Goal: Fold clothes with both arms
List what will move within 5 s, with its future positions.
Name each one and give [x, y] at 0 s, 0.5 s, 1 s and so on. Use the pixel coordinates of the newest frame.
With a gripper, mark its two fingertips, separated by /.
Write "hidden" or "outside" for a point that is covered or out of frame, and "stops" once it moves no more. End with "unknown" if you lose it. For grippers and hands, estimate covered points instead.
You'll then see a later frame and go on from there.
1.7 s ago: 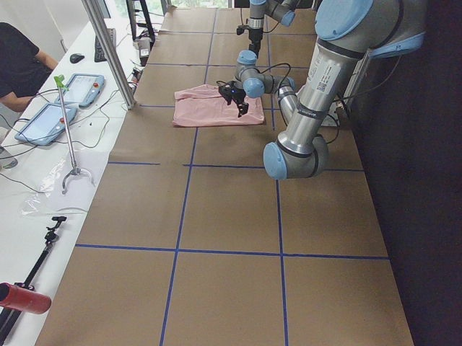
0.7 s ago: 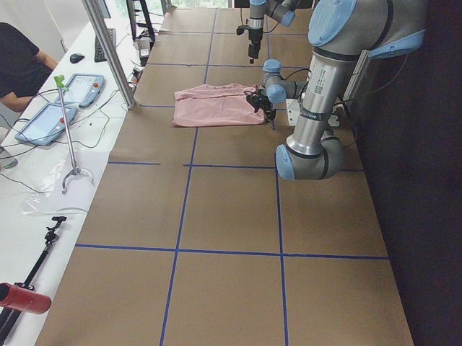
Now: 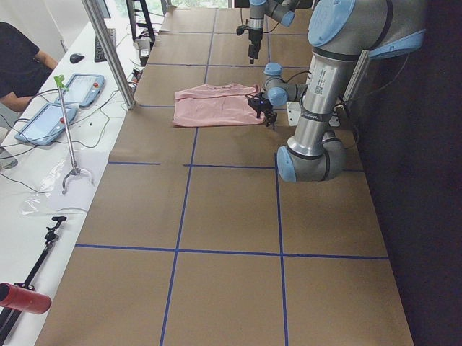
robot's left gripper: [267, 126]/[258, 117] [264, 124]/[262, 122] [263, 117]/[263, 117] [262, 114]/[262, 114] [261, 113]/[261, 113] [261, 112]/[260, 112] [261, 112]/[260, 112] [260, 113]/[260, 113] [260, 113]/[260, 113] [262, 111]/[262, 110] [271, 107]/[271, 107]
robot's right gripper: [252, 65]/[256, 60] [252, 65]/[256, 60] [251, 67]/[255, 62] [247, 79]/[254, 74] [252, 89]/[259, 82] [251, 93]/[258, 85] [251, 93]/[257, 86] [253, 93]/[256, 89] [253, 91]/[253, 91] [253, 88]/[253, 88] [260, 83]/[260, 83]

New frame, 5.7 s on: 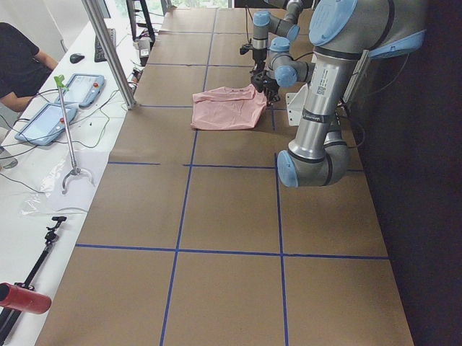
pink shirt: [228, 109] [224, 109] [219, 110] [216, 110] [214, 110] stops
robot's left gripper: [265, 106]/[265, 106] [245, 109]/[245, 108] [235, 108]/[235, 107] [197, 117]/[197, 116] [183, 126]/[178, 113] [174, 128]/[171, 113] [153, 147]/[157, 131] [134, 188]/[150, 172] [168, 233]/[183, 212] [177, 245]/[190, 223] [184, 251]/[195, 227]
robot's right gripper: [256, 83]/[256, 83] [236, 84]/[237, 84] [225, 88]/[225, 88] [197, 91]/[198, 91] [180, 88]/[188, 84] [174, 71]/[182, 65] [183, 37]/[186, 29] [204, 11]/[203, 5] [219, 4]/outside [224, 5]/[223, 0] [226, 6]/[225, 1]

